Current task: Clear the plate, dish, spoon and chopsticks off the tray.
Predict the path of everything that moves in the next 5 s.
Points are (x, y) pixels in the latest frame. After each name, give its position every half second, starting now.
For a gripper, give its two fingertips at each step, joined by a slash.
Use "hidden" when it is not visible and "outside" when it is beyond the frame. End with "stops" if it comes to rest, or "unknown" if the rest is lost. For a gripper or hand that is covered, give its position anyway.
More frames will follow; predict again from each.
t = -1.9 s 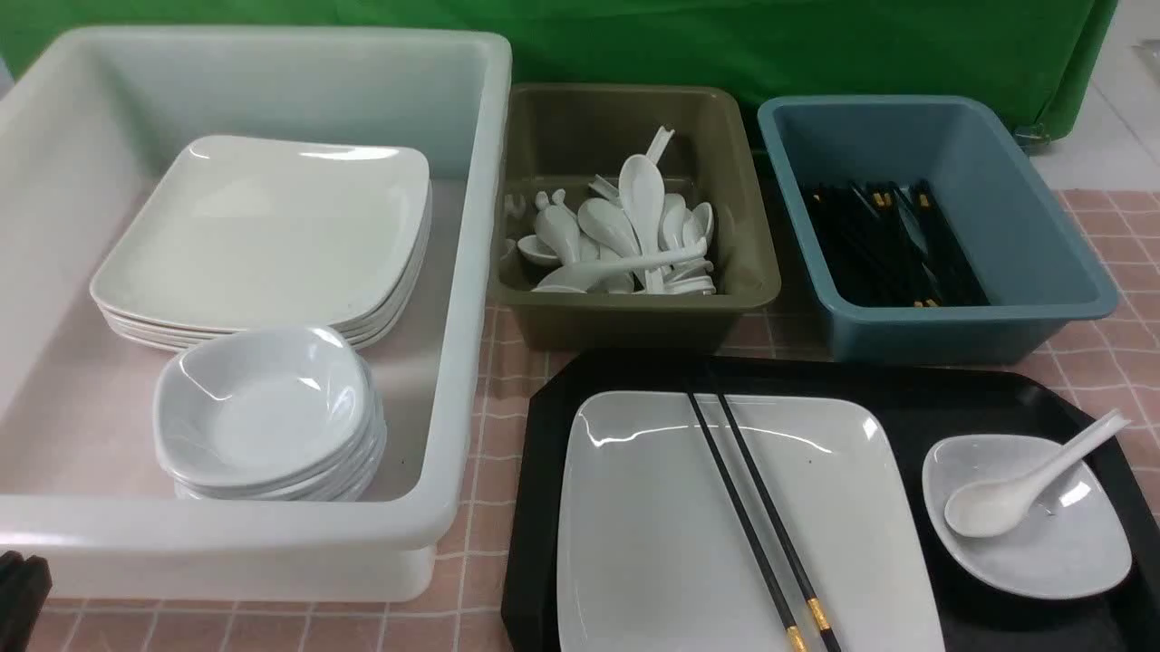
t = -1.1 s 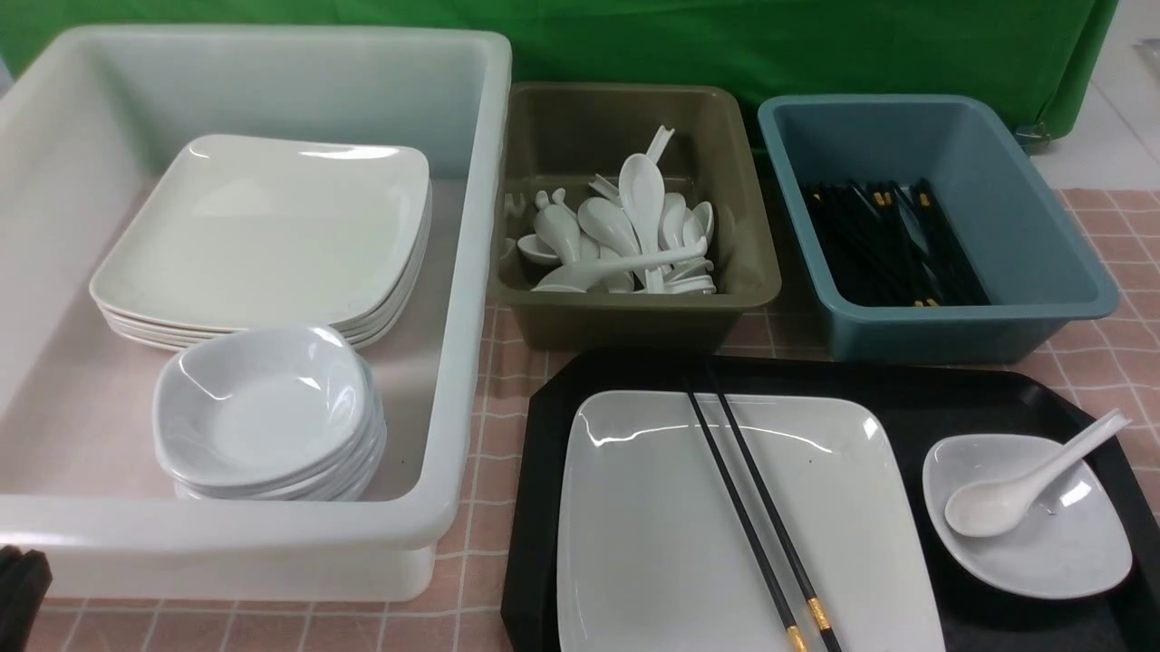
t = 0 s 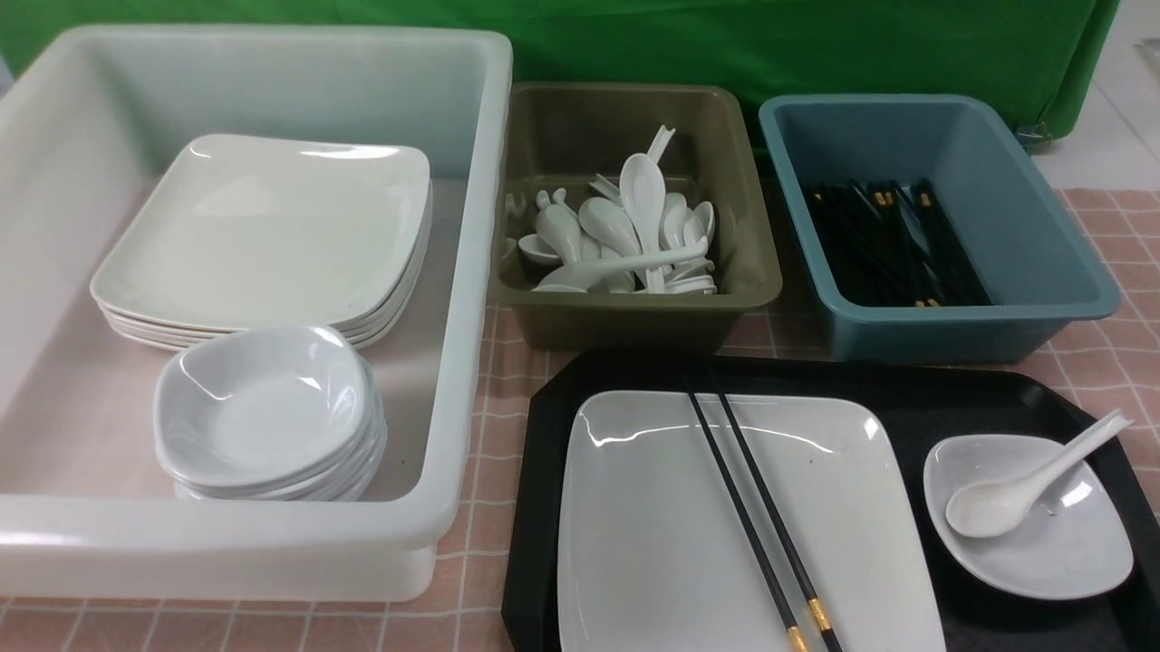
white soup spoon: (1026, 484) (1026, 484) (1026, 484) (1026, 484) (1010, 457) (931, 326) (853, 194) (695, 115) (576, 250) stops
robot's left gripper: outside (229, 497)/(231, 497) (416, 398)/(416, 398) (666, 488)/(666, 488) (678, 448)/(678, 448) (677, 447)/(678, 447) (583, 174)/(585, 174) (494, 201)/(496, 202) (571, 338)/(573, 338) (731, 524)/(731, 524) (763, 577)/(827, 601)
robot's right gripper: outside outside outside (1020, 496)/(1091, 522) (990, 488)/(1057, 518) (1011, 494)/(1038, 506) (916, 285)/(939, 292) (675, 135)/(697, 142) (779, 175)/(799, 173) (986, 383)/(1005, 376) outside

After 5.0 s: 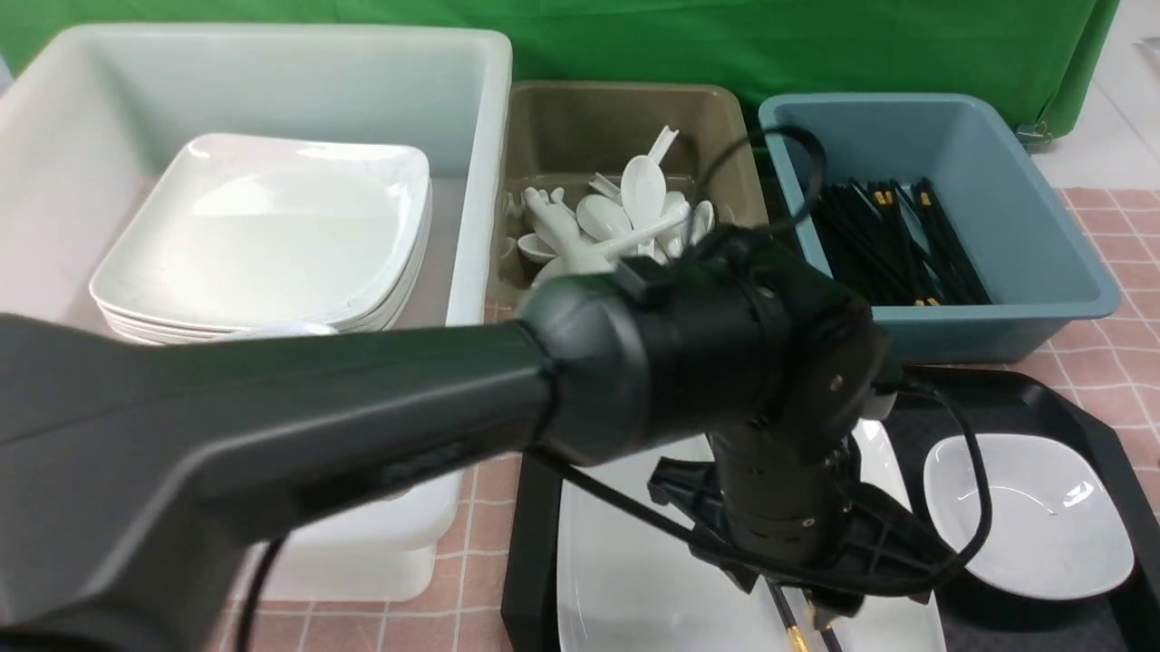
black chopstick with gold band: (749, 527) (769, 533) (790, 540) (805, 533) (820, 525) (834, 522) (841, 532) (821, 536) (911, 464) (925, 380) (912, 299)
black chopstick with gold band: (779, 525) (788, 532) (797, 538) (812, 532) (826, 526) (838, 522) (839, 525) (825, 534) (917, 464) (930, 381) (916, 301)
robot's left gripper: (763, 577)/(827, 601) (761, 590)/(862, 620) (780, 609)/(801, 616) (748, 604)/(752, 606) (768, 560)/(773, 563) (780, 567)/(792, 578) (756, 561)/(803, 605) (769, 586)/(773, 589) (866, 558)/(872, 561) (926, 383)/(932, 383) (976, 333)/(980, 329)

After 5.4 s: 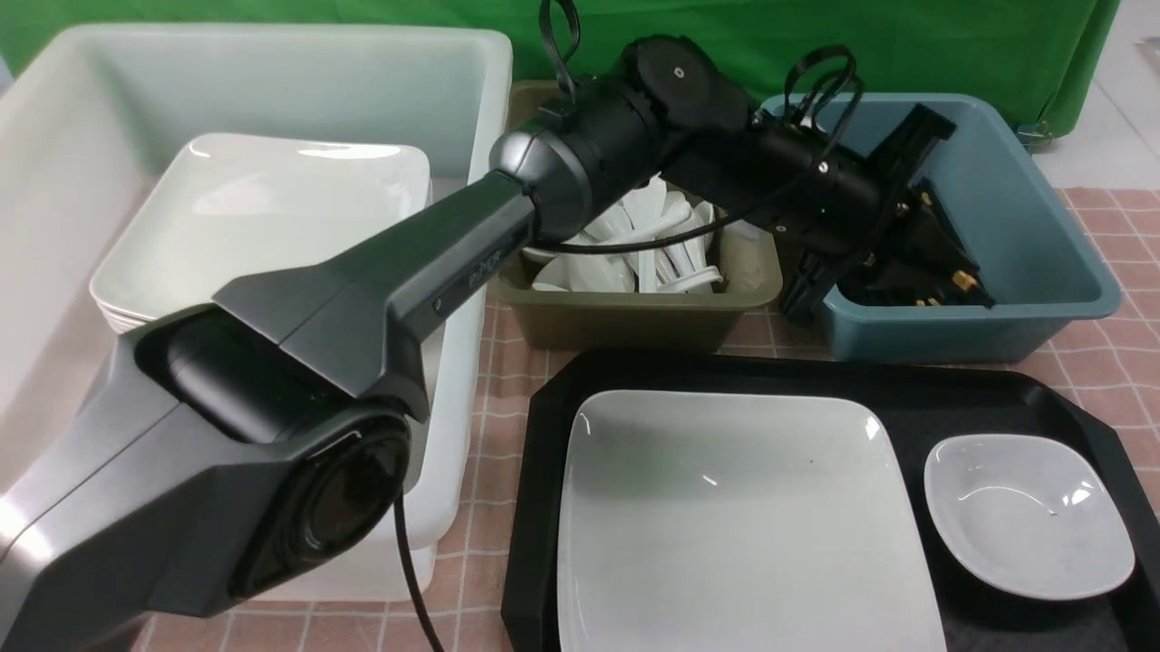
black chopstick with gold band: (903, 239) (884, 239) (878, 245) (874, 248) (874, 248) (874, 248) (874, 248) (874, 248) hidden hidden (874, 248)
small white dish: (1028, 516) (1028, 516) (1028, 516) (1028, 516) (1028, 516) (1039, 511) (1021, 460) (624, 230) (303, 308) (259, 404) (257, 402)
robot's left gripper: (958, 275)/(964, 266) (939, 277)/(958, 240) (849, 188)/(856, 182) (783, 157)/(785, 157) (587, 496)/(588, 497) (576, 501)/(577, 502) (574, 416)/(575, 417) (68, 204)/(71, 204) outside outside (166, 315)/(168, 315)
robot's right gripper: outside outside outside (1130, 496)/outside (977, 572)/(1032, 518) (960, 586)/(1009, 542) (1020, 479)/(1029, 471) (617, 217)/(626, 207) (227, 318)/(237, 309) (207, 376)/(259, 320) (806, 72)/(810, 69)

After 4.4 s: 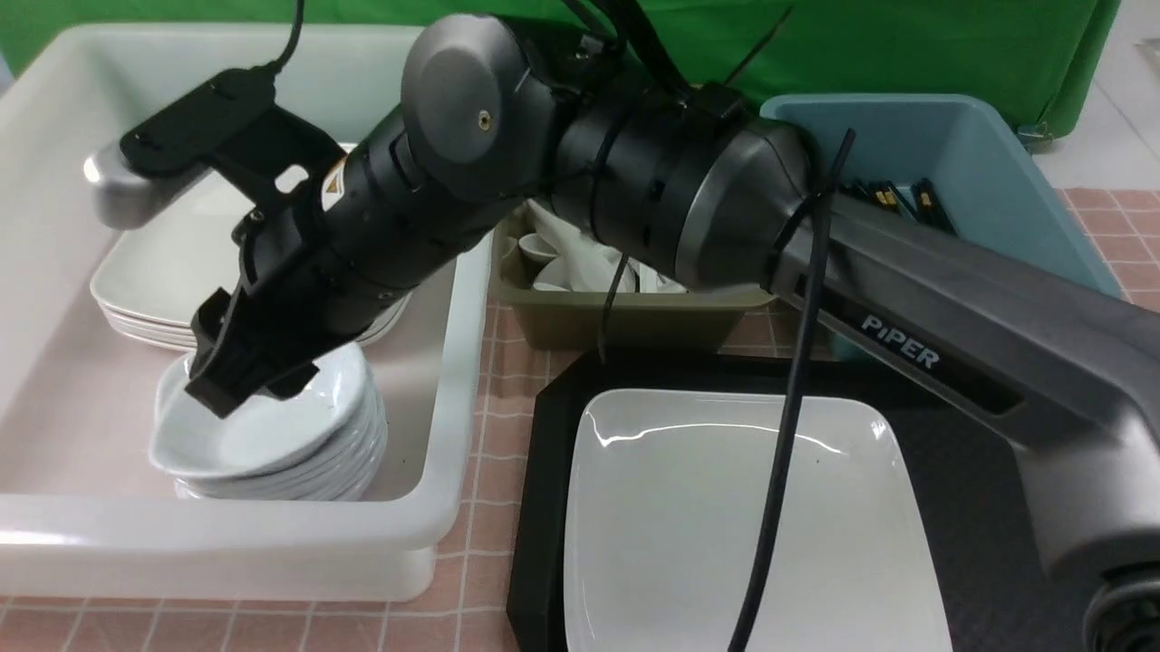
large white square plate: (750, 534) (750, 534) (750, 534) (750, 534) (739, 536) (744, 421) (754, 277) (417, 36) (342, 51) (240, 66) (244, 118)
robot's left gripper: outside (109, 323)/(111, 323) (394, 333)/(394, 333) (588, 370)/(588, 370) (560, 370)/(562, 370) (493, 266)/(495, 267) (232, 172)/(234, 172) (56, 144)/(58, 144) outside outside outside
robot's right gripper: (207, 376)/(255, 325) (693, 40)/(697, 37) (966, 423)/(1003, 424) (845, 414)/(906, 419) (843, 442)/(870, 443) (905, 367)/(913, 366) (925, 97)/(935, 97) outside outside outside outside

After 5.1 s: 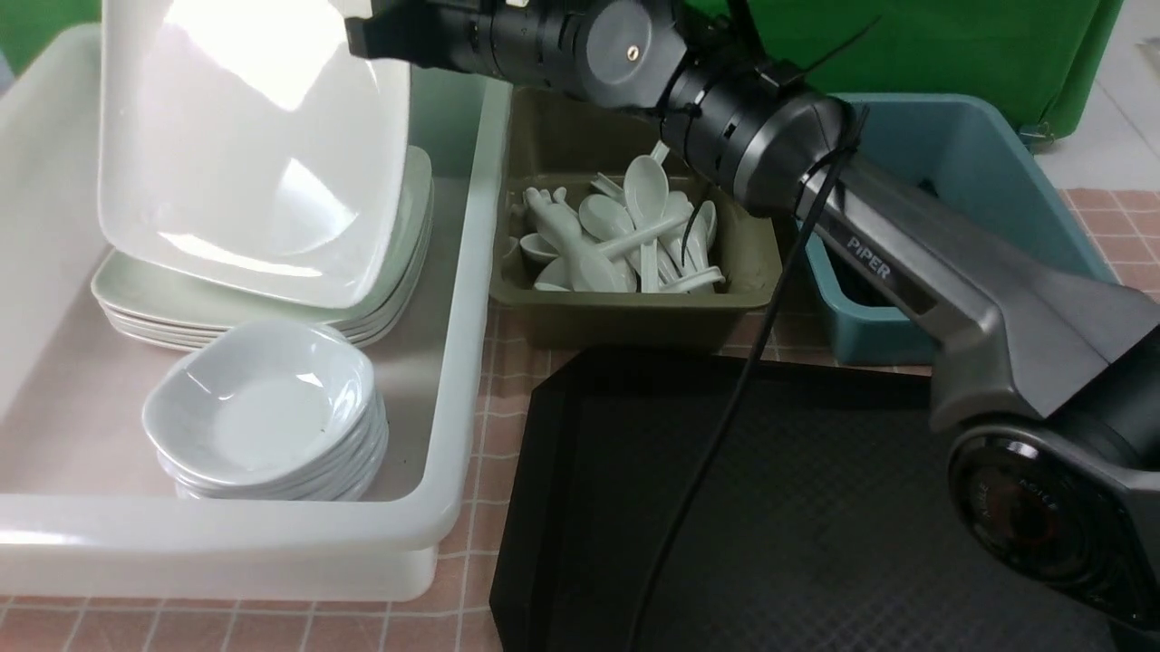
large white square plate: (254, 130) (266, 161) (286, 188) (275, 207) (268, 222) (274, 218) (280, 214) (270, 219) (257, 226) stops
robot's left gripper: outside outside outside outside (116, 251)/(119, 250) (119, 288)/(121, 288) (190, 324)/(192, 323) (136, 208)/(139, 208) outside outside outside
robot's right gripper: outside (382, 30)/(395, 28) (364, 25)/(414, 17) (390, 56)/(404, 53) outside outside (1154, 49)/(1158, 46) (1152, 36)/(1158, 33) outside outside outside

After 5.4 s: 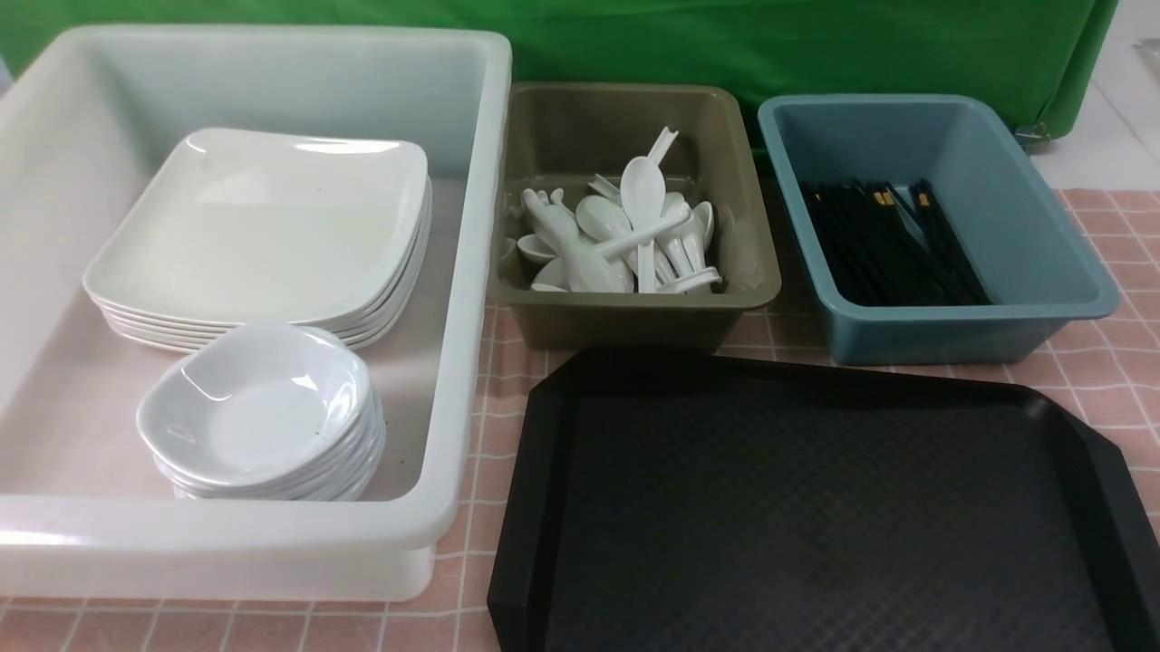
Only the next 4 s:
robot's left gripper: outside outside (28, 571)/(32, 571) stops

